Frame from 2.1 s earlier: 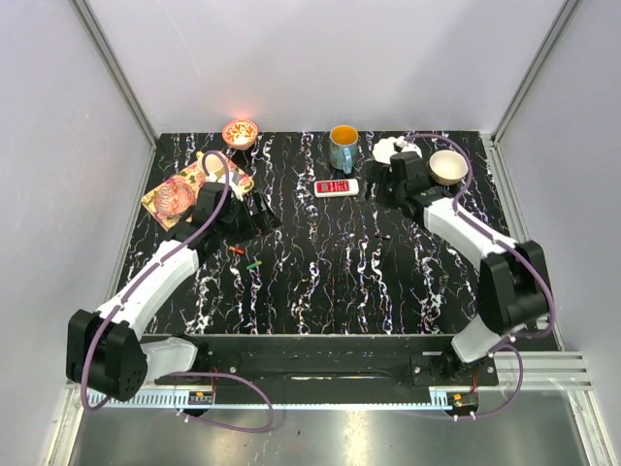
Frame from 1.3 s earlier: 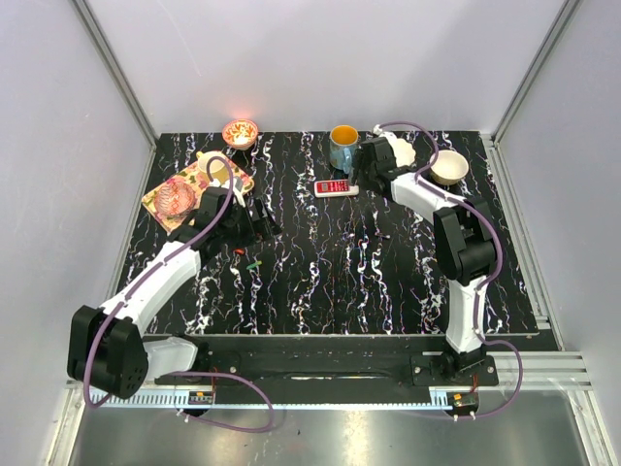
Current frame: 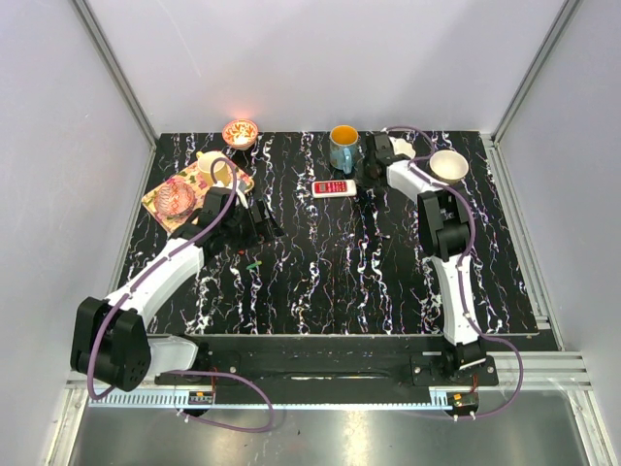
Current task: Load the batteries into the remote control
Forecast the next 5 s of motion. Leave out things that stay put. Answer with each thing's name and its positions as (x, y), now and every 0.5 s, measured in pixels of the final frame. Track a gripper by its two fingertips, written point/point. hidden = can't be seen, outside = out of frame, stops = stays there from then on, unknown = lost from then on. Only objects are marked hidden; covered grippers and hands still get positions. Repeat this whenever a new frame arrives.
red and white remote control: (334, 188) (320, 190) (317, 190) (318, 191) (317, 193) (317, 204) (317, 214) (317, 222) stops
left gripper: (283, 235)/(268, 241) (287, 240)/(270, 246) (286, 241)/(270, 249) (285, 245)/(269, 251) (287, 241)/(271, 248) (287, 238)/(270, 246) (288, 234)/(272, 241) (292, 225)/(276, 232) (319, 217)/(294, 223) (329, 212)/(301, 217) (326, 212)/(300, 218)
right gripper: (359, 184)/(369, 190) (337, 205)/(349, 211) (326, 204)/(339, 209) (314, 197)/(330, 190) (315, 203)/(334, 195) (314, 215)/(333, 210) (315, 224)/(333, 223) (321, 228)/(337, 229) (347, 248)/(365, 250) (355, 255)/(374, 257) (356, 255)/(374, 257)

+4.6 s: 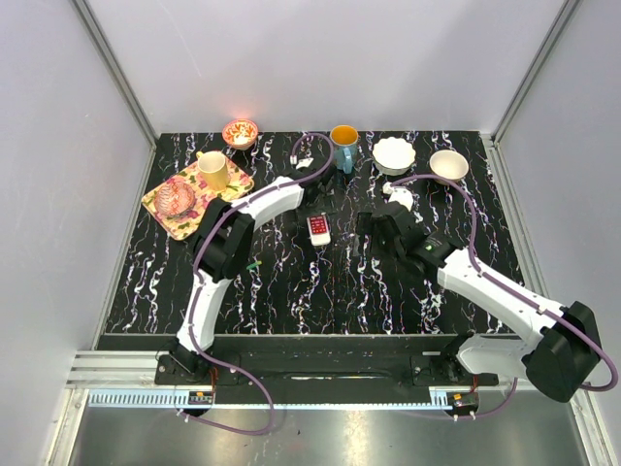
red and white remote control: (317, 224) (312, 225) (311, 224) (307, 221) (313, 207) (319, 200) (321, 200) (323, 206) (329, 219) (330, 224) (330, 225)
left gripper: (330, 212)/(302, 216) (325, 213)/(300, 218) (321, 214)/(300, 218) (316, 210)/(296, 215) (318, 197)/(306, 206) (321, 191)/(314, 197) (323, 190)/(316, 197) (323, 190)/(316, 197) (323, 191)/(316, 198) (329, 202)/(320, 210) (336, 213)/(324, 223)
right gripper: (355, 255)/(374, 257) (356, 254)/(375, 256) (356, 254)/(374, 256) (350, 241)/(362, 246) (332, 220)/(344, 229) (326, 223)/(335, 229) (321, 222)/(329, 227) (320, 222)/(330, 230) (326, 235)/(340, 246) (327, 241)/(343, 254) (328, 244)/(344, 257)

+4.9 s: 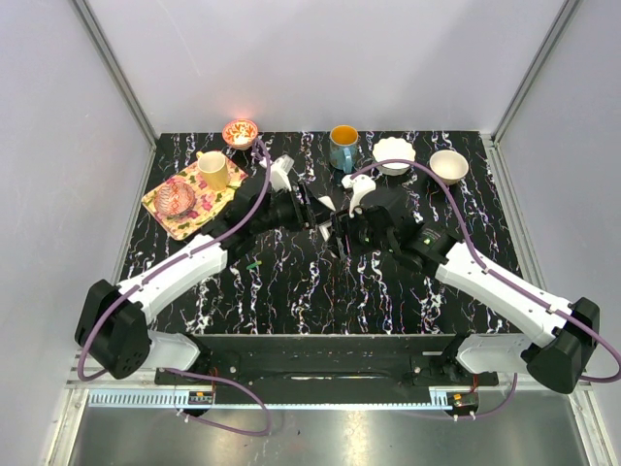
red and white remote control: (330, 225) (331, 226) (334, 229) (310, 228) (298, 224) (295, 223) (295, 223) (295, 223) (296, 222) (291, 222) (258, 216)
white battery cover: hidden hidden (340, 249) (321, 243) (311, 237) (309, 237) (309, 237) (316, 248) (324, 268) (313, 338) (311, 345)
left gripper: (336, 213)/(324, 222) (336, 214)/(326, 224) (338, 218)/(327, 227) (317, 218)/(305, 229) (304, 214)/(294, 226) (302, 213)/(292, 225) (302, 214)/(292, 225) (302, 213)/(292, 225) (302, 213)/(292, 224) (296, 211)/(288, 224) (262, 204)/(254, 218)
right gripper: (328, 244)/(343, 257) (329, 245)/(344, 258) (331, 252)/(345, 260) (329, 250)/(343, 265) (320, 236)/(330, 245) (312, 234)/(321, 240) (309, 235)/(319, 241) (308, 233)/(317, 239) (309, 230)/(318, 236) (325, 227)/(335, 235) (327, 281)/(342, 285)

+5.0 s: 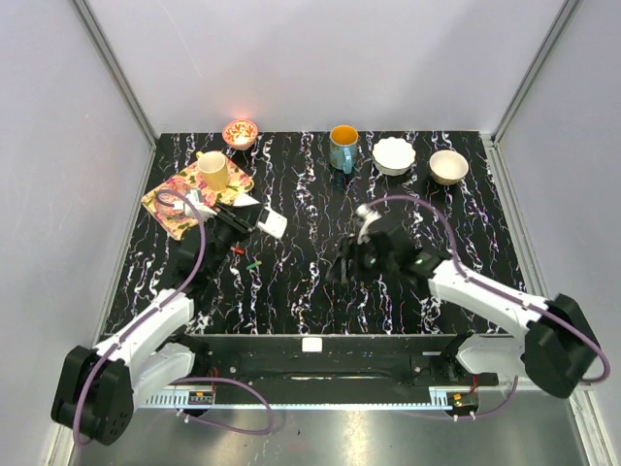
red and white remote control: (259, 216) (247, 219) (237, 227) (234, 230) (234, 232) (235, 232) (242, 238) (251, 244) (260, 249) (265, 245) (273, 240)
white battery cover: (311, 345) (311, 345) (311, 345) (311, 345) (313, 344) (314, 344) hidden hidden (353, 239) stops
left gripper: (263, 204)/(255, 217) (250, 208)/(242, 221) (240, 216)/(233, 230) (236, 219)/(230, 233) (236, 220)/(229, 234) (238, 221)/(231, 234) (245, 227)/(238, 240) (255, 234)/(247, 247) (264, 238)/(255, 251) (269, 234)/(260, 247) (279, 229)/(268, 242)
right gripper: (328, 278)/(343, 282) (306, 322)/(323, 321) (299, 343)/(325, 341) (295, 347)/(327, 346) (297, 347)/(327, 347) (308, 333)/(333, 334) (333, 279)/(356, 285) (345, 243)/(367, 251) (340, 230)/(368, 239) (348, 230)/(379, 237) (369, 252)/(388, 252)

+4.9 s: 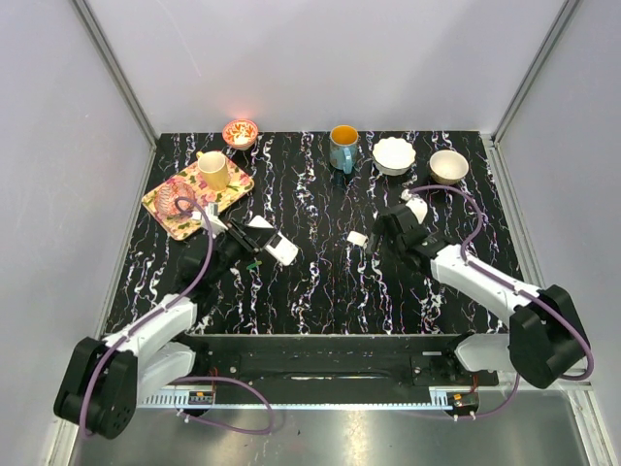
red and white remote control: (273, 240) (277, 240) (277, 241) (278, 246) (278, 250) (278, 254) (278, 255) (278, 255) (278, 255) (278, 257) (276, 262)
left gripper: (278, 229)/(268, 242) (281, 228)/(271, 241) (282, 229)/(272, 242) (284, 235)/(273, 247) (286, 240)/(275, 251) (286, 244)/(275, 256) (286, 245)/(275, 256) (286, 245)/(275, 257) (286, 246)/(275, 257) (286, 247)/(275, 259) (284, 252)/(272, 264)
right gripper: (369, 252)/(387, 252) (373, 250)/(391, 251) (375, 247)/(392, 249) (370, 243)/(388, 246) (370, 235)/(389, 241) (373, 235)/(396, 242) (369, 232)/(393, 238) (371, 232)/(391, 238) (373, 234)/(391, 240) (360, 232)/(375, 237) (347, 253)/(360, 257)

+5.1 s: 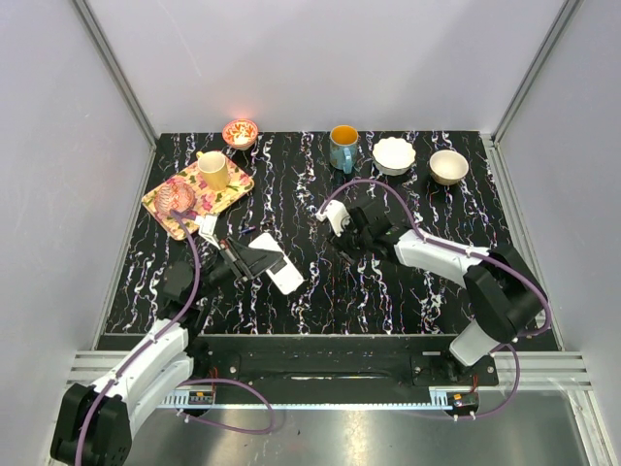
right gripper: (345, 258)/(357, 263) (349, 271)/(361, 270) (351, 274)/(362, 270) (349, 273)/(361, 269) (348, 267)/(360, 264) (352, 258)/(364, 258) (362, 252)/(375, 257) (363, 264)/(375, 266) stops

